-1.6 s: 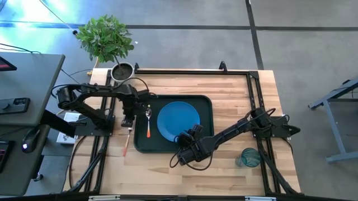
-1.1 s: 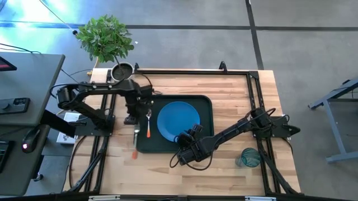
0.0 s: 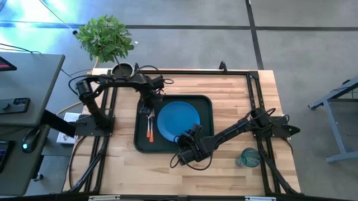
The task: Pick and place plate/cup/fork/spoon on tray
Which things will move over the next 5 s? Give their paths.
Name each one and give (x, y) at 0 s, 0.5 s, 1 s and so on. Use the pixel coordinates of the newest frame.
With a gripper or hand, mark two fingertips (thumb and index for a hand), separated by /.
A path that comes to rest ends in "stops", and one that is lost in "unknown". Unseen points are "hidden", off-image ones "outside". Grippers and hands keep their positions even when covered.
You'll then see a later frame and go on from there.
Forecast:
robot's left gripper: (152, 109)/(151, 110) (153, 103)/(152, 106) (155, 100)/(154, 104) (152, 93)/(153, 97) (160, 104)/(161, 106) (163, 109)/(163, 112) (166, 110)/(166, 112) (168, 114)/(168, 116) (168, 110)/(168, 114) (168, 114)/(168, 118) (168, 114)/(168, 118)
robot's right gripper: (182, 137)/(184, 132) (182, 137)/(184, 132) (182, 136)/(184, 131) (185, 127)/(188, 123) (197, 127)/(201, 123) (207, 123)/(208, 122) (207, 136)/(207, 135) (217, 147)/(218, 145) (233, 150)/(236, 144) (243, 150)/(246, 145) (249, 156)/(252, 150)

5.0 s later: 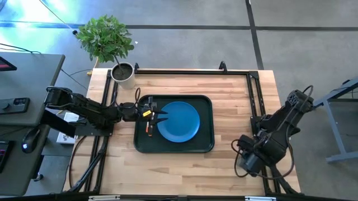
translucent teal cup: hidden hidden hidden (221, 126) (211, 103) (208, 104) (205, 106) stops
robot's left gripper: (168, 114)/(168, 118) (168, 114)/(168, 118) (167, 111)/(168, 113) (167, 112)/(167, 112) (166, 109)/(166, 110) (167, 112)/(167, 113) (167, 114)/(167, 115) (166, 109)/(166, 110) (160, 98)/(160, 99) (159, 86)/(159, 87) (152, 87)/(152, 88)
robot's right gripper: (249, 156)/(252, 150) (253, 156)/(256, 151) (247, 154)/(247, 154) (224, 114)/(224, 114) (212, 97)/(212, 97) (209, 101)/(209, 101) (207, 102)/(207, 101) (200, 99)/(202, 94) (204, 97)/(205, 91) (212, 104)/(212, 98) (222, 105)/(222, 99)

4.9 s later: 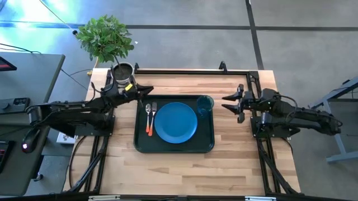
robot's left gripper: (153, 86)/(153, 87) (149, 91)/(149, 91) (148, 93)/(148, 93) (145, 96)/(145, 96) (145, 101)/(145, 101) (139, 101)/(139, 101) (140, 101)/(140, 101) (141, 102)/(141, 102) (142, 103)/(142, 103) (141, 102)/(141, 102) (140, 98)/(140, 98)
robot's right gripper: (222, 104)/(222, 98) (224, 110)/(223, 105) (227, 108)/(227, 103) (226, 109)/(226, 103) (225, 119)/(224, 113) (227, 122)/(226, 116) (225, 119)/(224, 117) stops

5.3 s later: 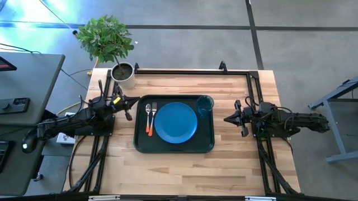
robot's left gripper: (140, 98)/(140, 98) (139, 97)/(139, 97) (135, 88)/(135, 88) (133, 85)/(133, 85) (134, 89)/(134, 89) (139, 98)/(139, 98) (142, 107)/(142, 107) (141, 123)/(141, 123) (139, 131)/(139, 131) (136, 128)/(136, 128) (136, 126)/(136, 126)

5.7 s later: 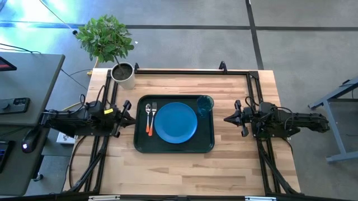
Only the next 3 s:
human hand: outside outside outside (3, 160)/(15, 149) (20, 143)/(31, 133) (19, 139)/(32, 129) (19, 137)/(32, 128)

